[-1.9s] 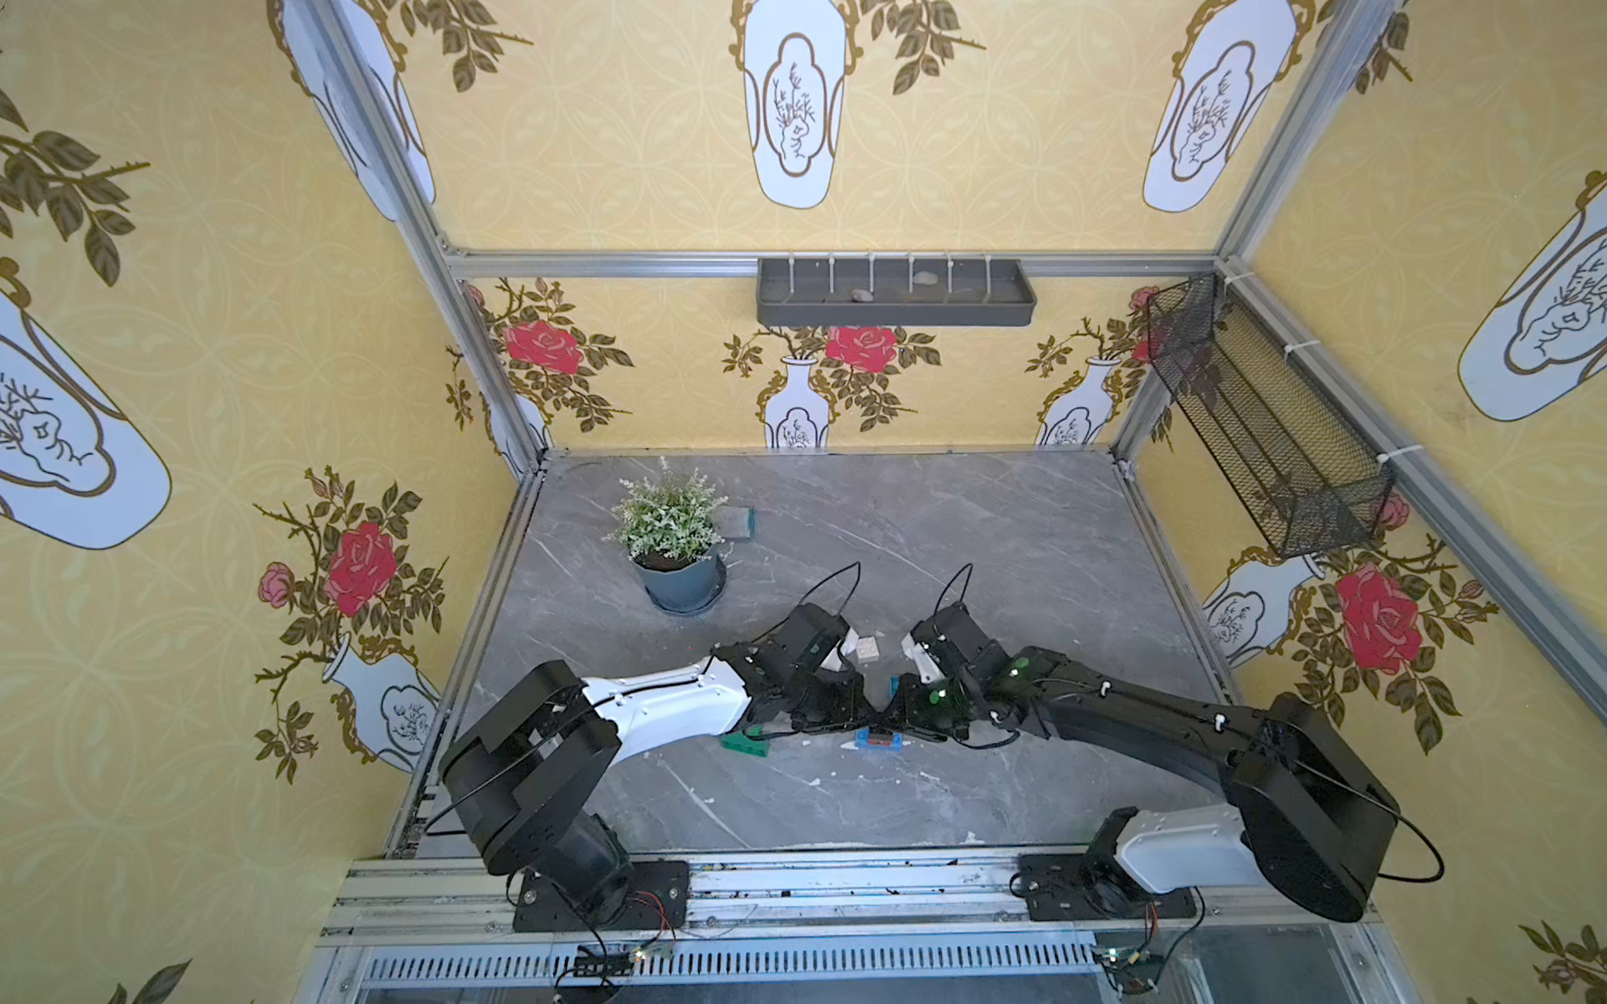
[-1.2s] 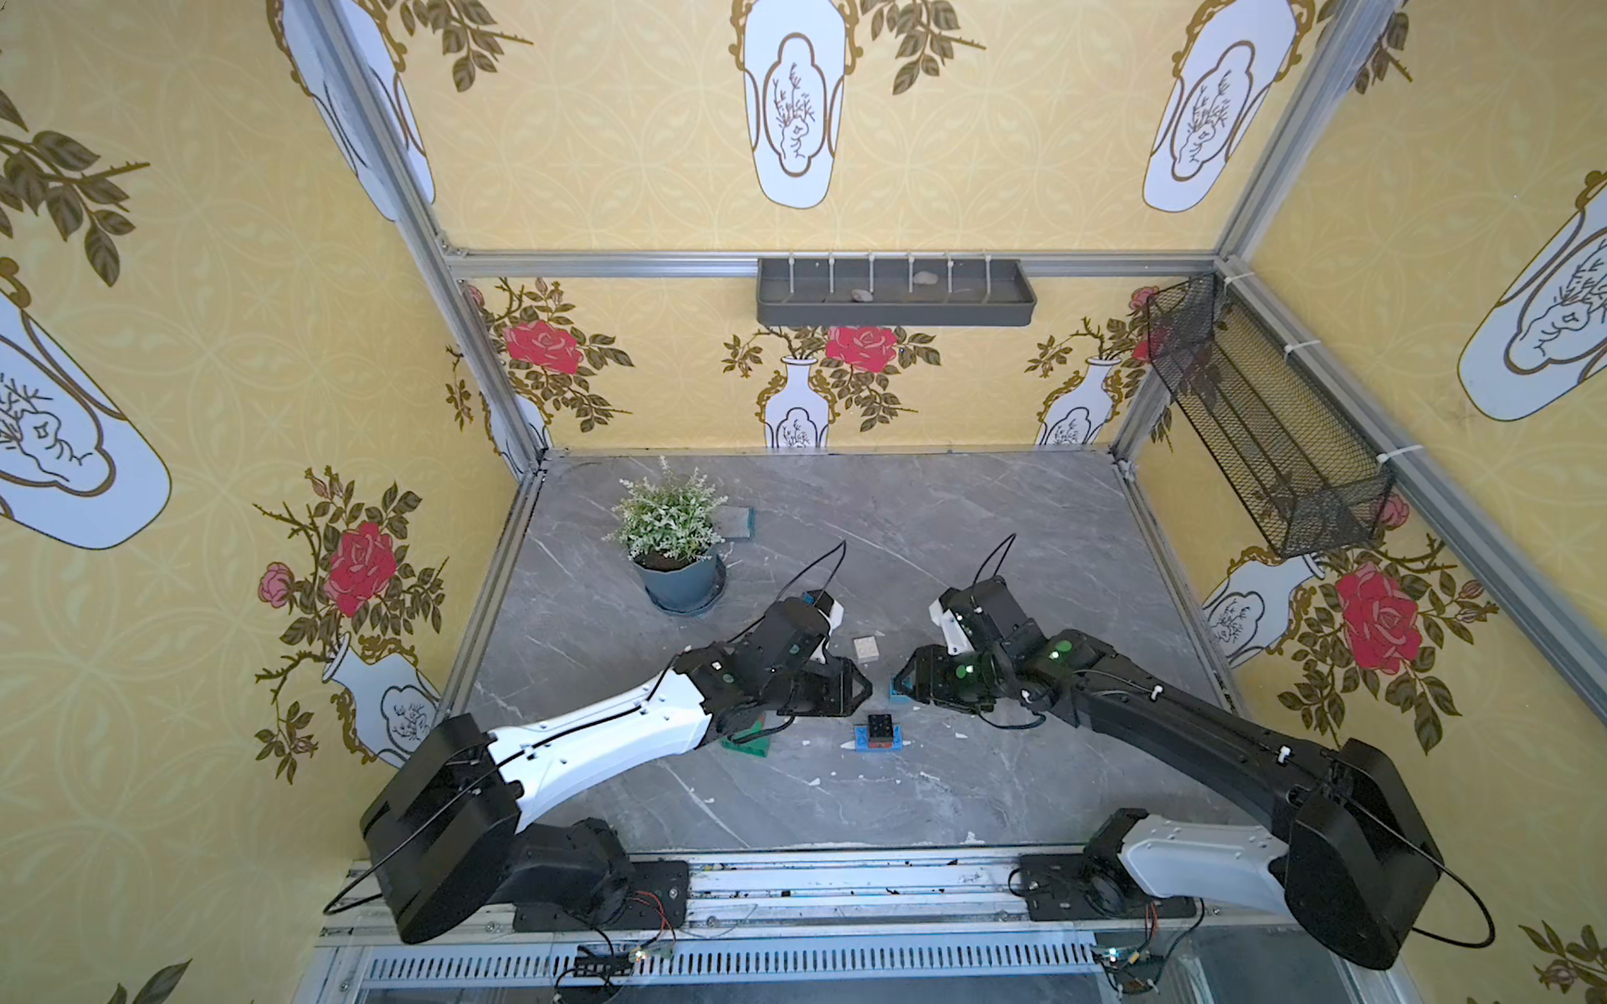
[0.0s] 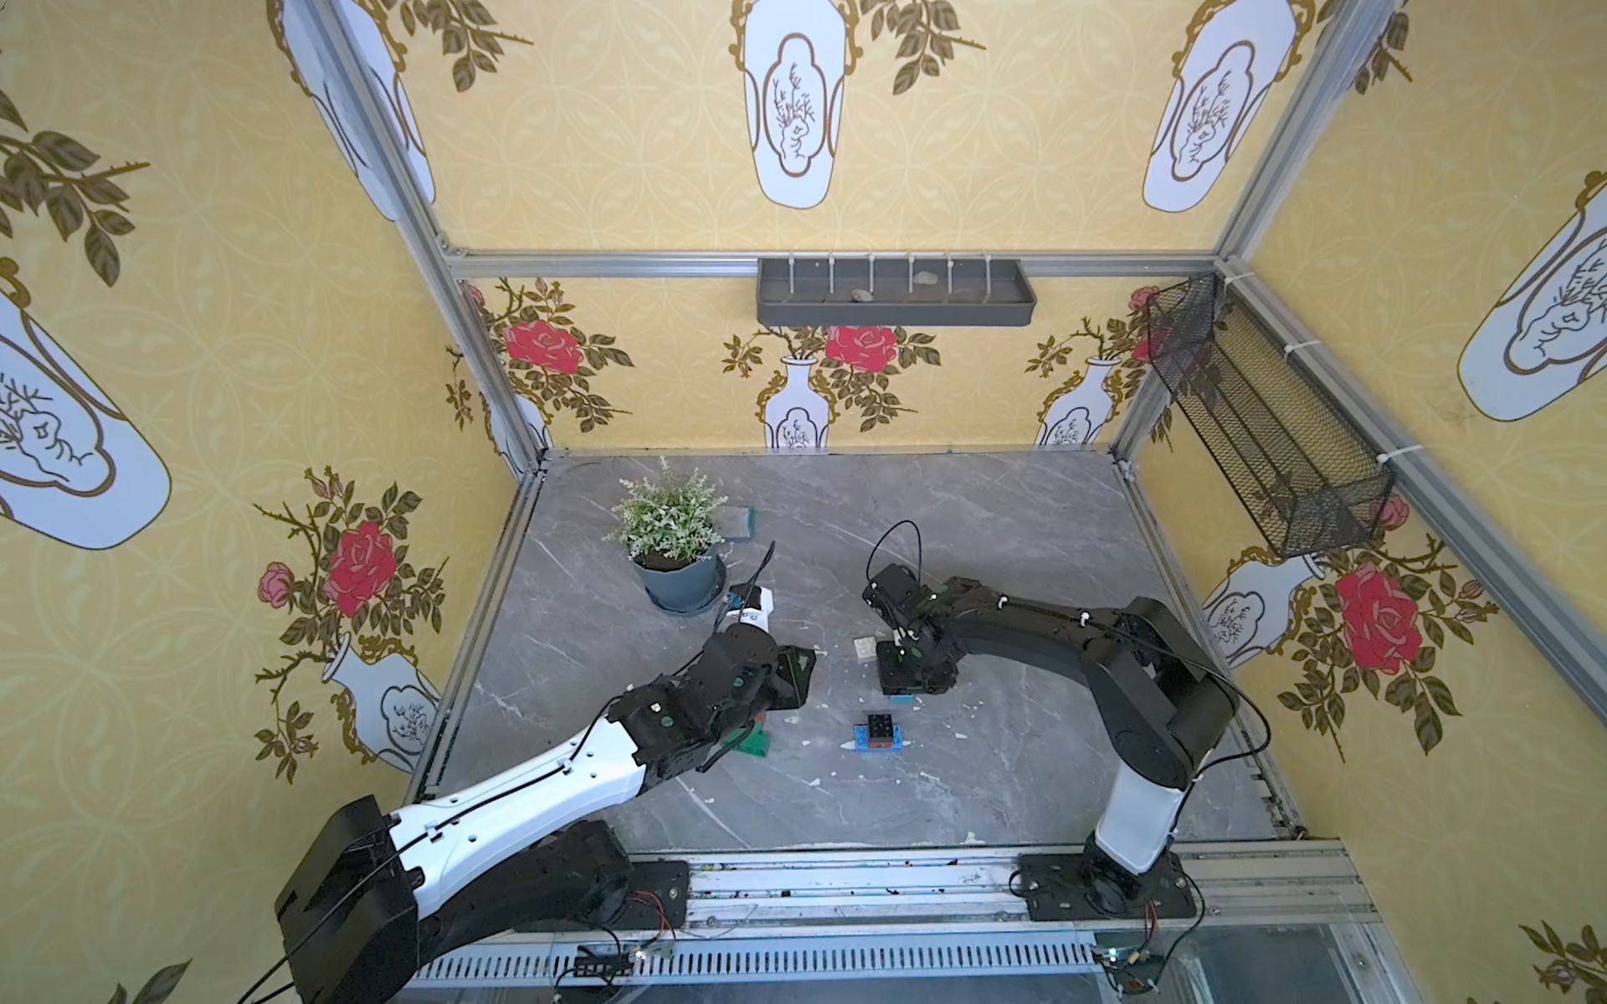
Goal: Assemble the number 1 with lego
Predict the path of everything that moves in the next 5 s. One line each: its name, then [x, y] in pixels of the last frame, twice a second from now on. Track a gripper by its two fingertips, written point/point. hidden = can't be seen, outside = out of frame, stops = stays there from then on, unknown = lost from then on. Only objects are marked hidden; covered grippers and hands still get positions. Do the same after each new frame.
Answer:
light blue lego brick: [901, 693] [906, 678] [914, 600] [899, 607] [886, 612] [886, 612] [882, 611] [864, 607] hidden hidden hidden
robot's left gripper: [793, 657]/[814, 655] [774, 636]/[798, 636] [781, 586]/[820, 618] [845, 588]/[875, 668] [867, 578]/[891, 638] [883, 585]/[896, 619] [880, 583]/[892, 609] [861, 623]/[872, 646] [875, 691]/[883, 712] [880, 706]/[886, 727] [879, 709]/[885, 729]
robot's right gripper: [886, 688]/[914, 687] [892, 672]/[911, 673] [898, 601]/[915, 604] [878, 596]/[884, 597] [875, 603]/[874, 604] [873, 605]/[870, 606] [879, 599]/[873, 602] [971, 559]/[990, 572] [1021, 603]/[1048, 619] [1038, 610]/[1065, 626] [1047, 614]/[1073, 631]

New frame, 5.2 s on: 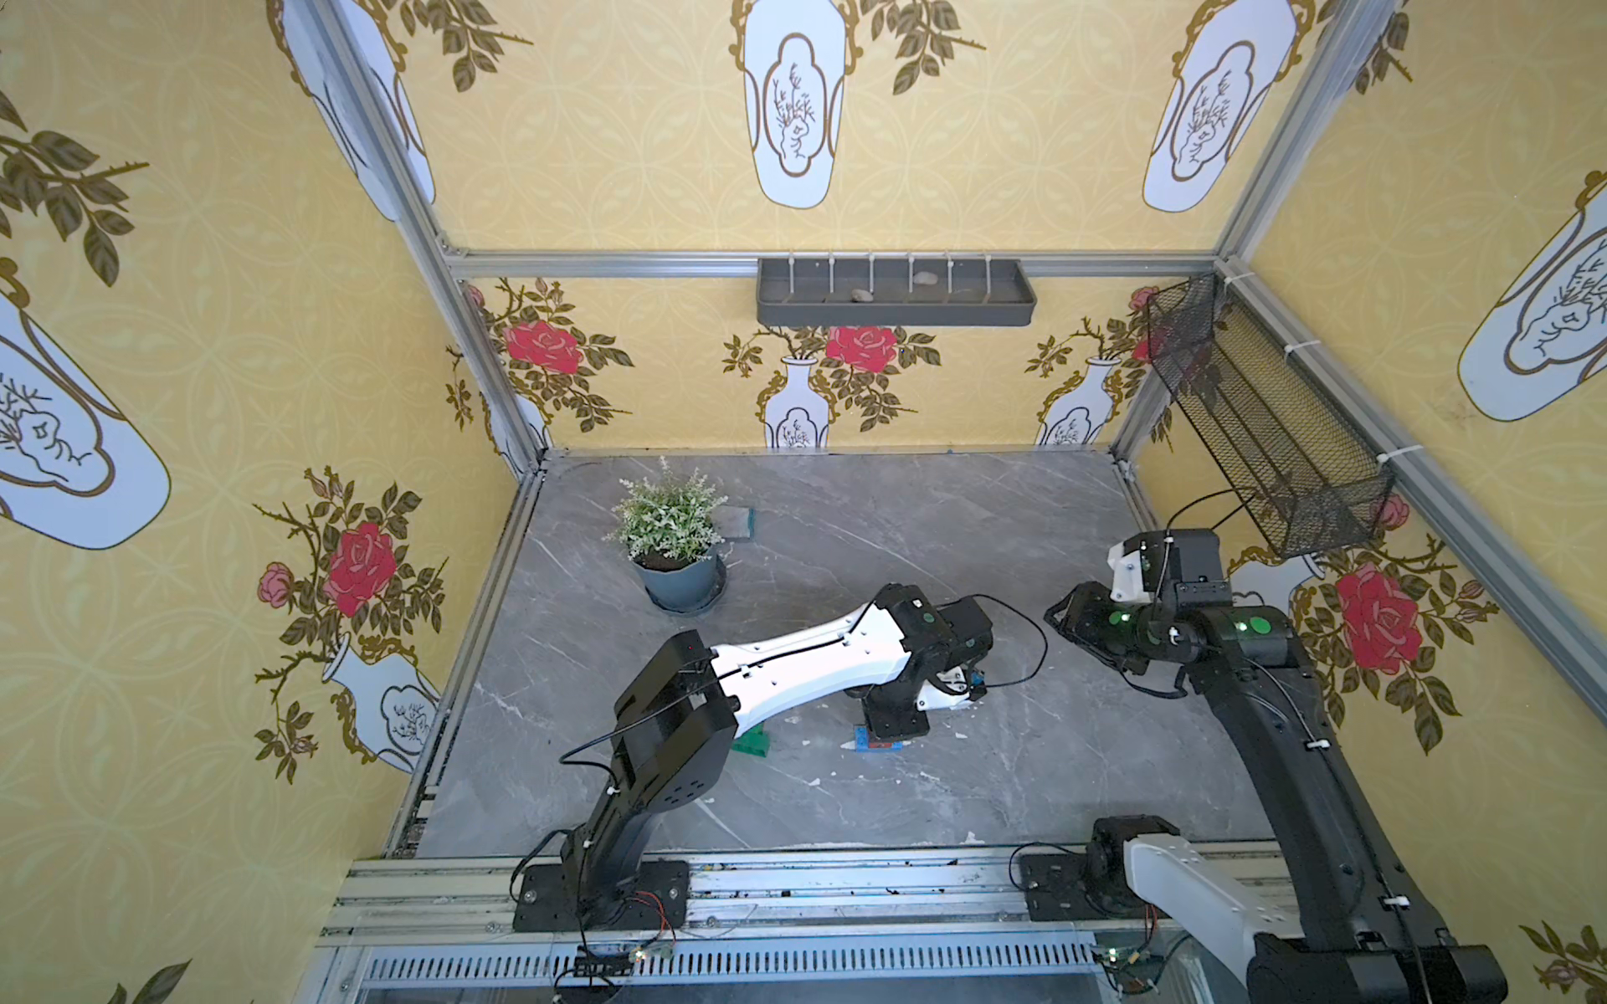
robot's left gripper: [881, 715]/[886, 735] [879, 716]/[885, 736] [877, 717]/[881, 737] [876, 718]/[879, 739] [876, 717]/[879, 737] [873, 723]/[877, 743] [873, 723]/[877, 744] [860, 722]/[870, 759] [875, 692]/[893, 746] [840, 682]/[869, 692] [852, 717]/[872, 716]
robot's right gripper: [1047, 615]/[1073, 631] [1046, 615]/[1071, 633] [1045, 615]/[1070, 633] [1043, 618]/[1068, 636] [1042, 619]/[1066, 637] [1041, 620]/[1066, 638] [1040, 618]/[1065, 636] [1041, 616]/[1065, 634] [1041, 618]/[1066, 636] [922, 670]/[945, 674] [885, 713]/[905, 714]

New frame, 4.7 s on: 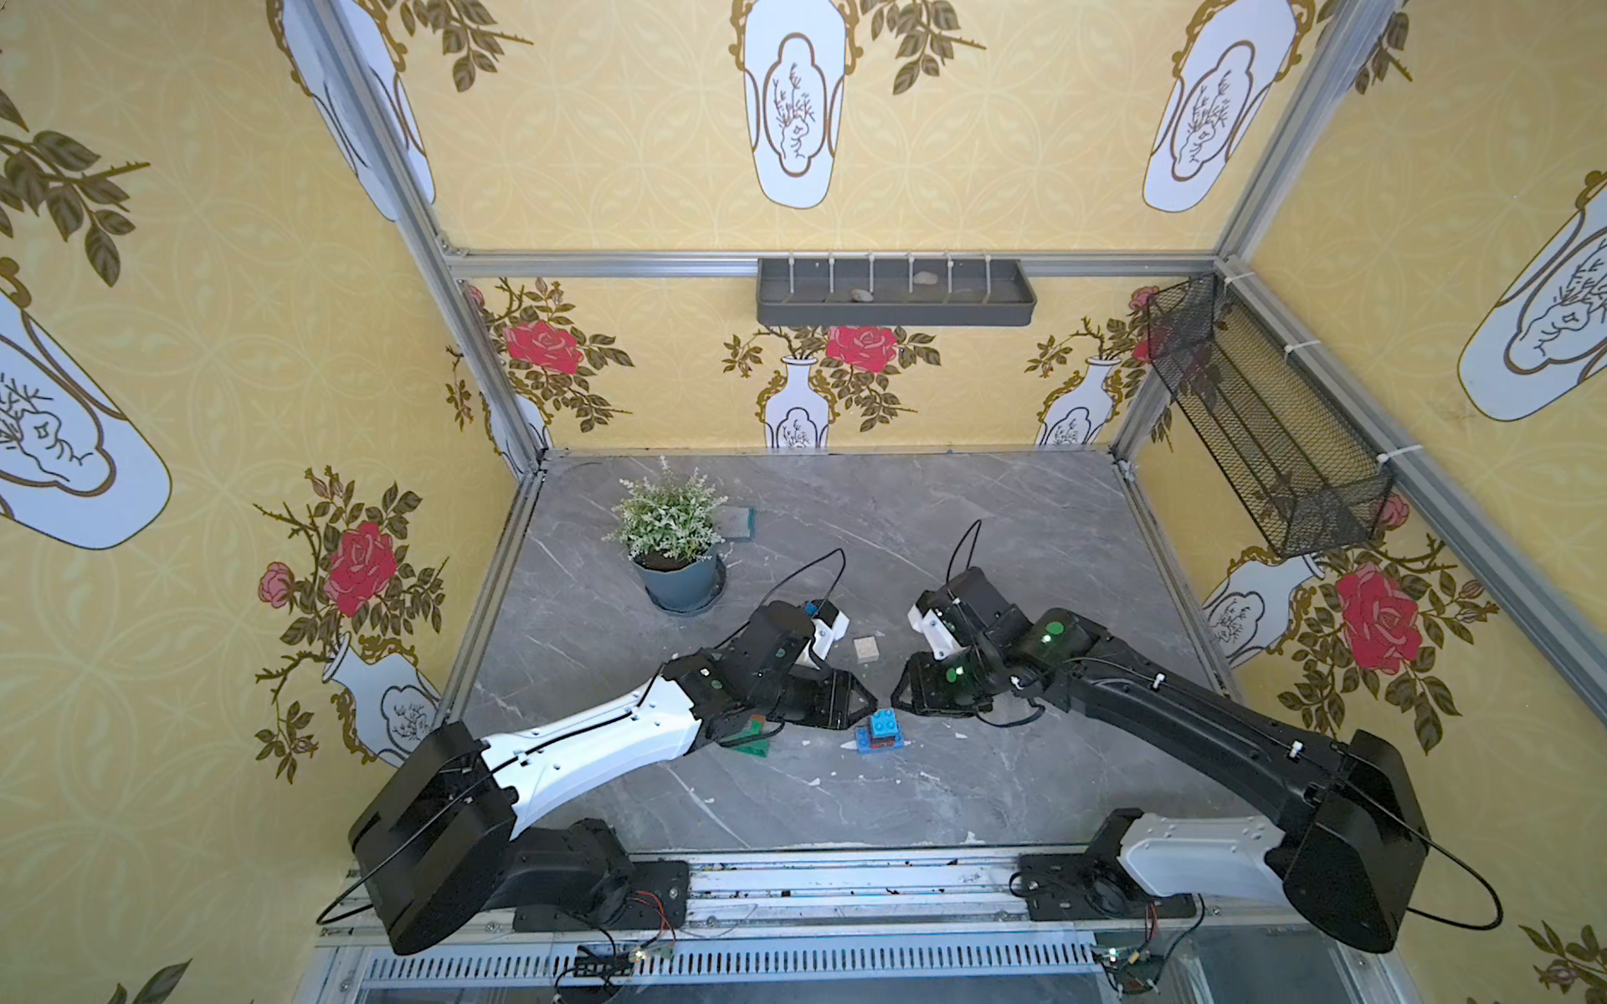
robot's left gripper: [852, 703]/[876, 705] [853, 720]/[873, 718] [862, 718]/[877, 716] [869, 716]/[875, 715] [871, 720]/[875, 720] [871, 720]/[874, 719] [872, 716]/[877, 716] [819, 642]/[847, 642] [755, 651]/[785, 646] [738, 646]/[769, 639] [727, 645]/[759, 638]
robot's right gripper: [894, 701]/[915, 702] [885, 712]/[904, 714] [885, 717]/[902, 718] [883, 719]/[894, 721] [889, 723]/[897, 725] [889, 723]/[897, 724] [889, 722]/[898, 723] [892, 655]/[921, 656] [864, 653]/[906, 649] [848, 646]/[881, 642] [856, 648]/[875, 644]

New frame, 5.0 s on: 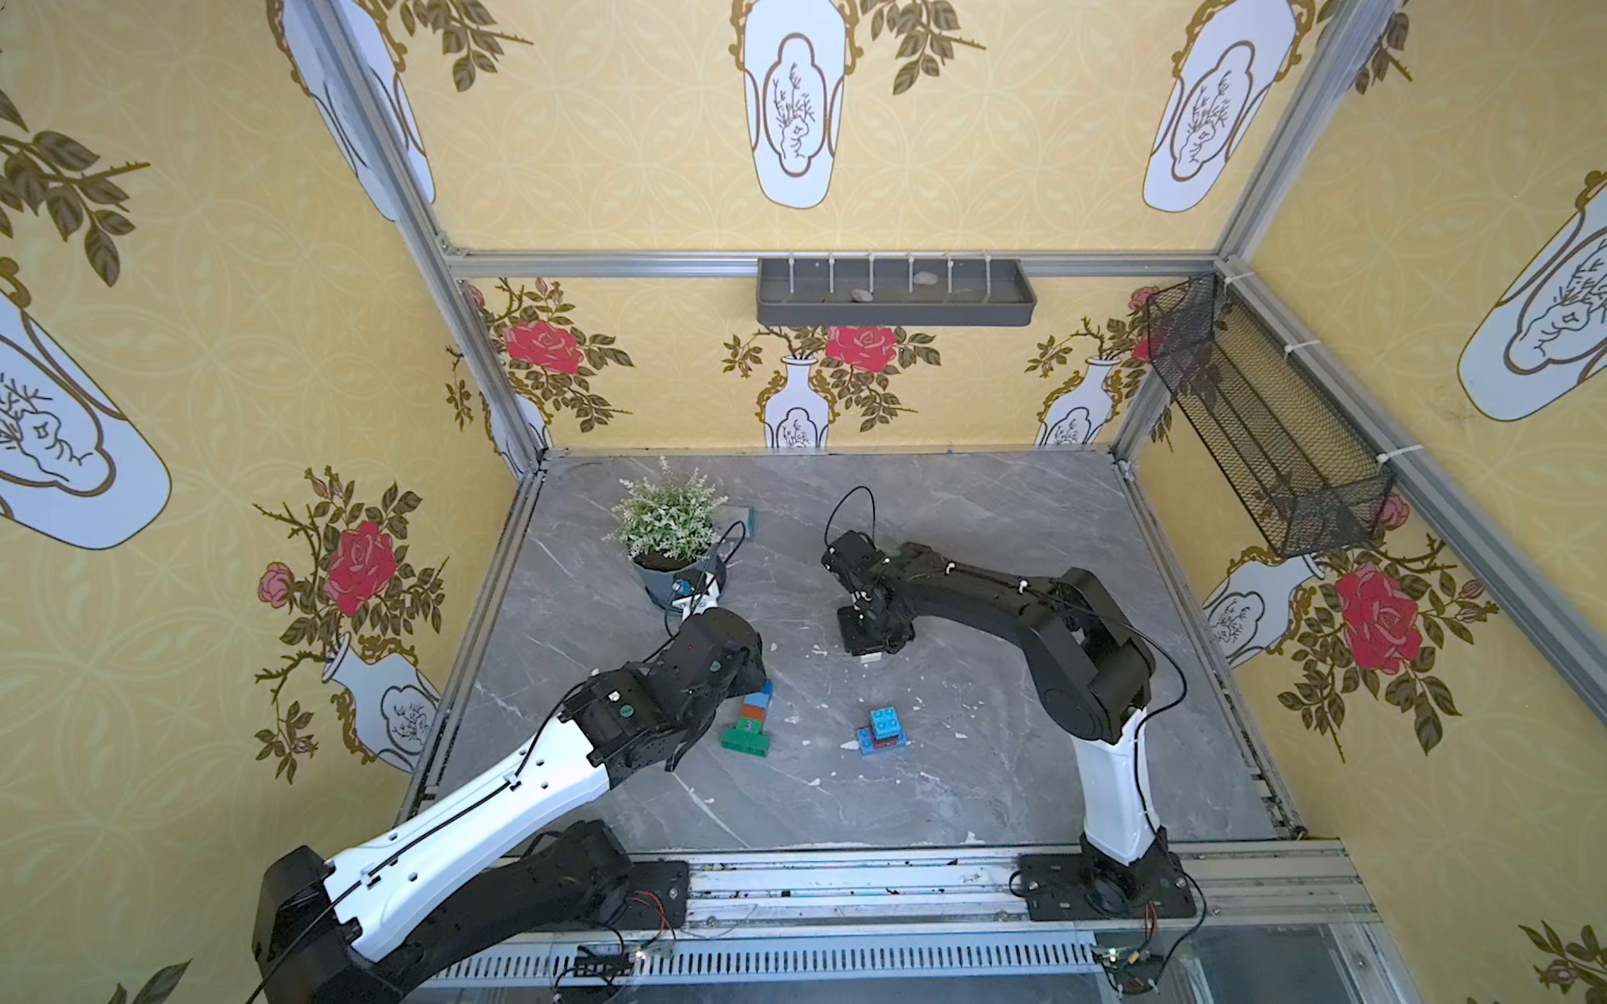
white lego brick: [869, 653] hidden hidden [896, 690] hidden hidden hidden hidden hidden hidden [886, 720]
robot's left gripper: [727, 645]/[759, 638] [723, 650]/[755, 641] [715, 657]/[745, 647] [706, 658]/[736, 647] [700, 670]/[730, 657] [696, 679]/[727, 665] [693, 683]/[725, 669] stops
robot's right gripper: [856, 648]/[875, 644] [862, 627]/[879, 624] [884, 610]/[900, 600] [891, 692]/[891, 670] [882, 736]/[875, 715] [886, 734]/[877, 714] [880, 726]/[872, 706] [881, 730]/[873, 711] [882, 730]/[875, 710] [885, 733]/[879, 713] [881, 733]/[872, 694]

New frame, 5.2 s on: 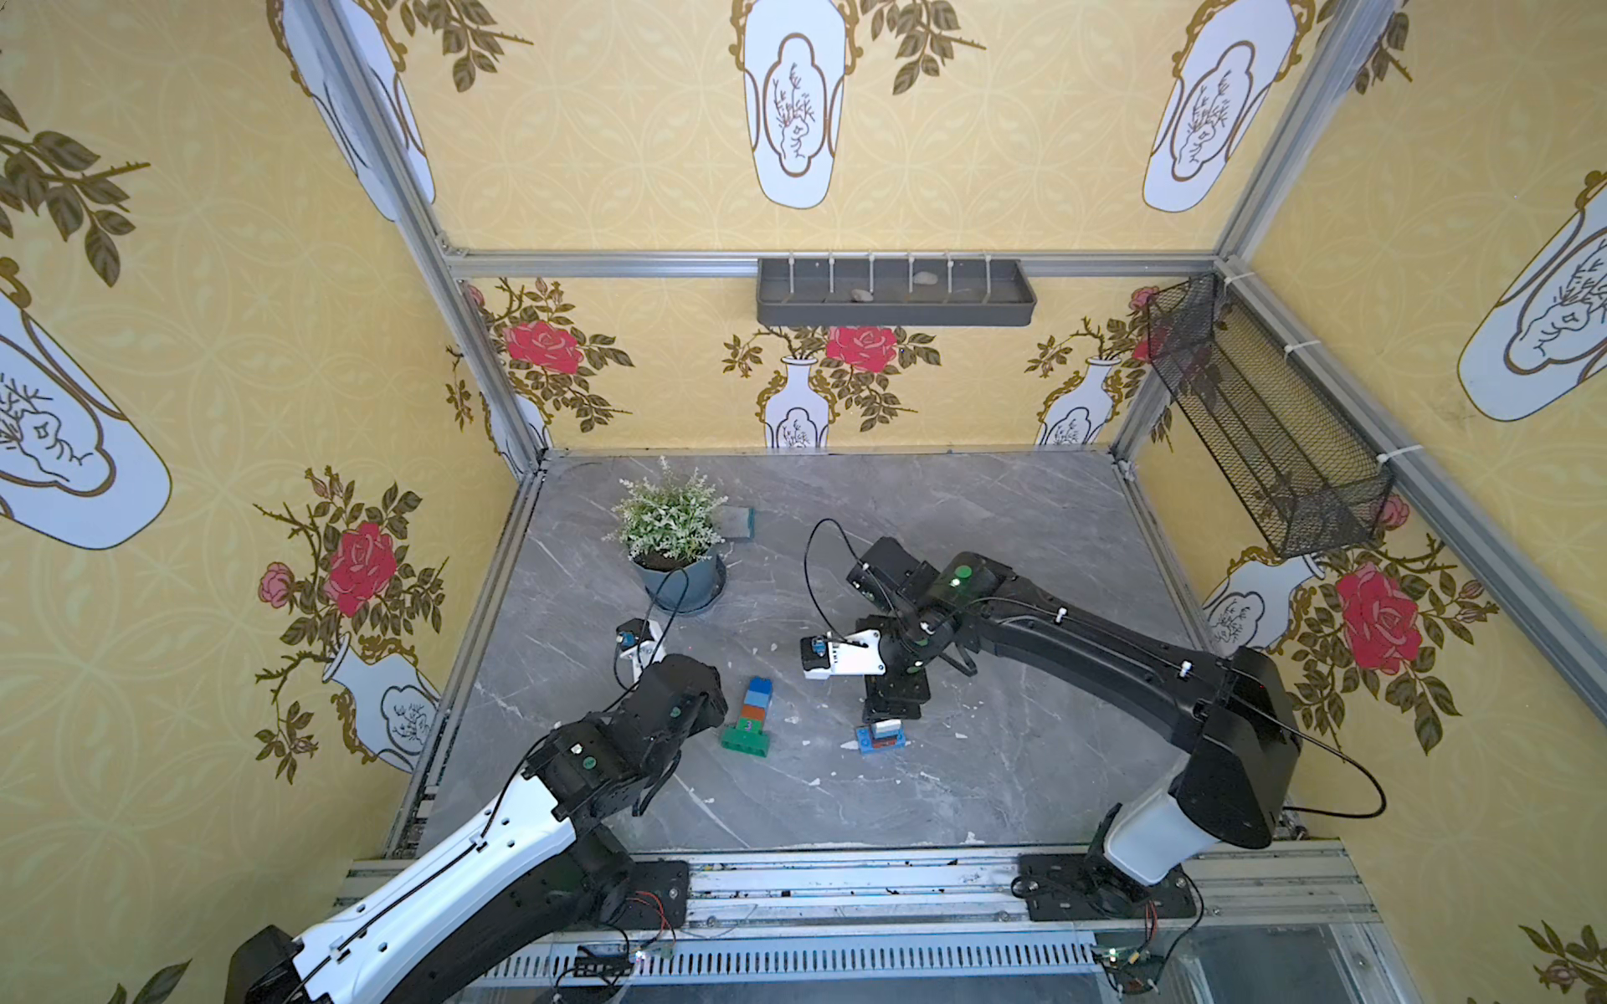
robot's left gripper: [683, 688]/[715, 672] [735, 657]/[776, 649] [821, 677]/[851, 673] [861, 708]/[882, 706] [866, 712]/[878, 710] [874, 710]/[879, 709] [876, 714]/[878, 713] [876, 715]/[877, 715] [870, 714]/[881, 713] [832, 673]/[856, 676] [867, 686]/[888, 734]
robot's right gripper: [867, 720]/[860, 664] [877, 671]/[911, 639] [893, 686]/[924, 687] [894, 709]/[912, 710] [887, 709]/[901, 710] [889, 712]/[898, 713] [890, 716]/[899, 717] [890, 717]/[898, 718] [885, 710]/[905, 711] [893, 686]/[934, 686] [928, 650]/[969, 650]

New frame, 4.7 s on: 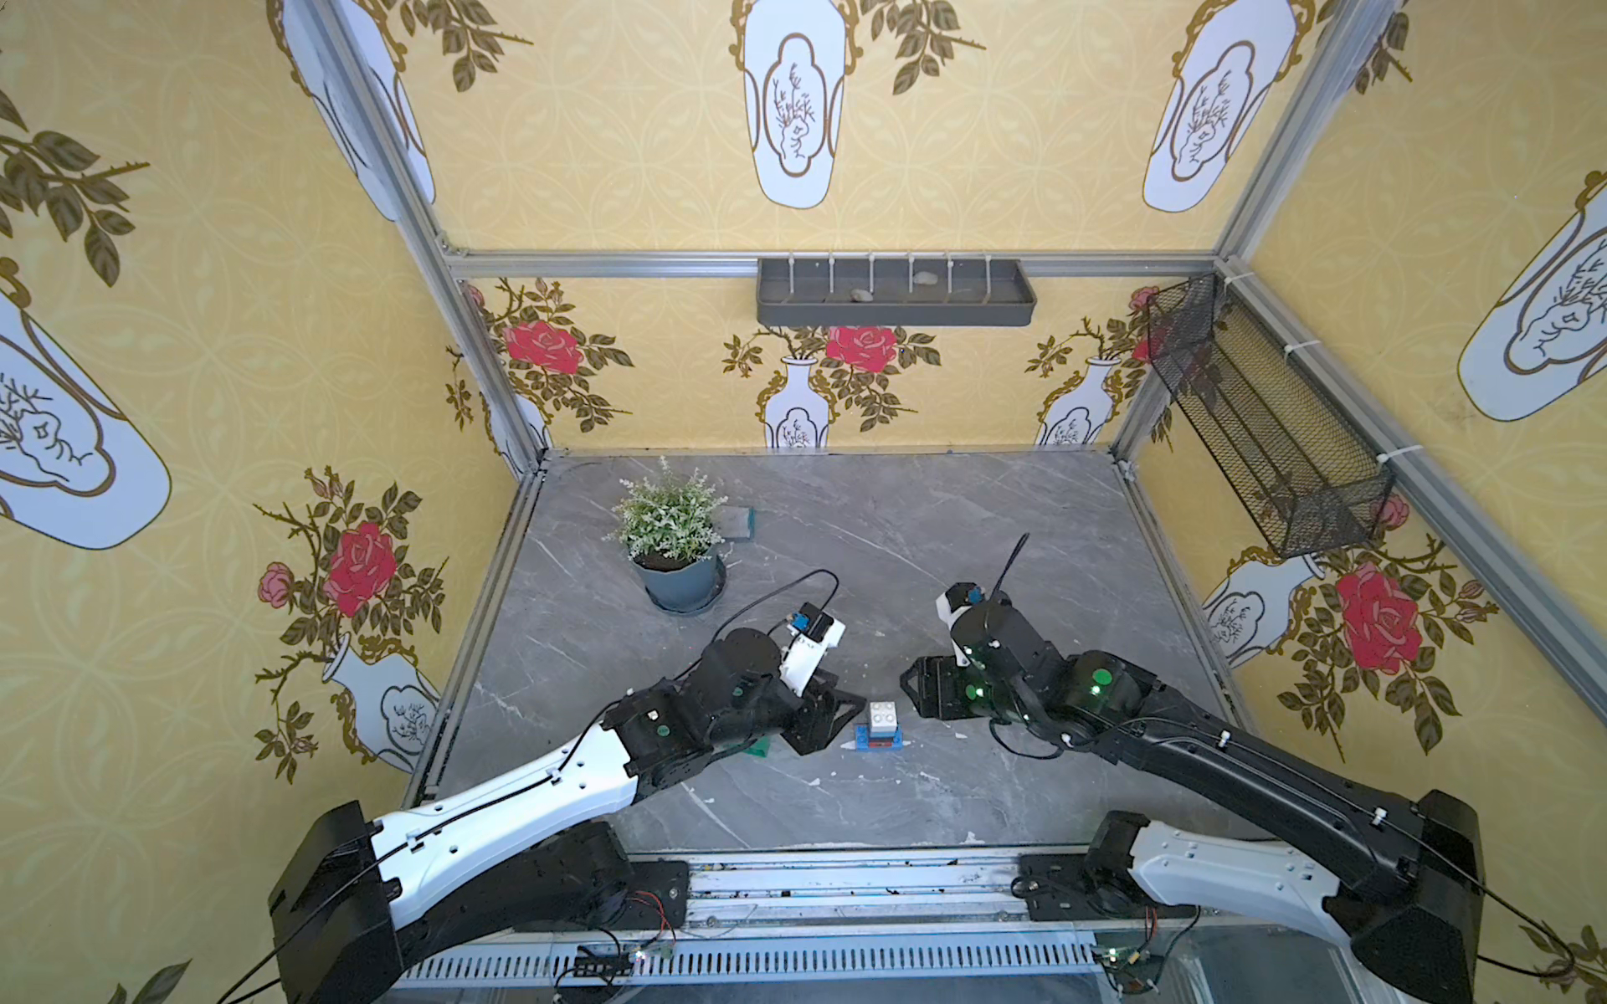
white lego brick: [881, 718] [881, 718] [881, 718] [881, 718] [883, 714] [877, 694] [868, 673] [861, 658] stops
blue, red and black lego stack: [879, 733] [879, 733] [879, 733] [879, 733] [881, 739] [878, 728] [875, 712] stops
robot's left gripper: [839, 681]/[864, 703] [874, 696]/[892, 753] [875, 693]/[894, 748] [881, 707]/[892, 742] [885, 714]/[891, 735] [880, 703]/[887, 723] [864, 677]/[877, 687] [863, 664]/[876, 669] stops
robot's right gripper: [903, 680]/[944, 678] [929, 647]/[970, 645] [927, 649]/[967, 647] [932, 646]/[971, 645] [934, 649]/[972, 648] [934, 647]/[972, 646] [916, 656]/[950, 642] [870, 697]/[900, 664] [862, 689]/[889, 662] [859, 688]/[882, 664] [859, 683]/[873, 670]

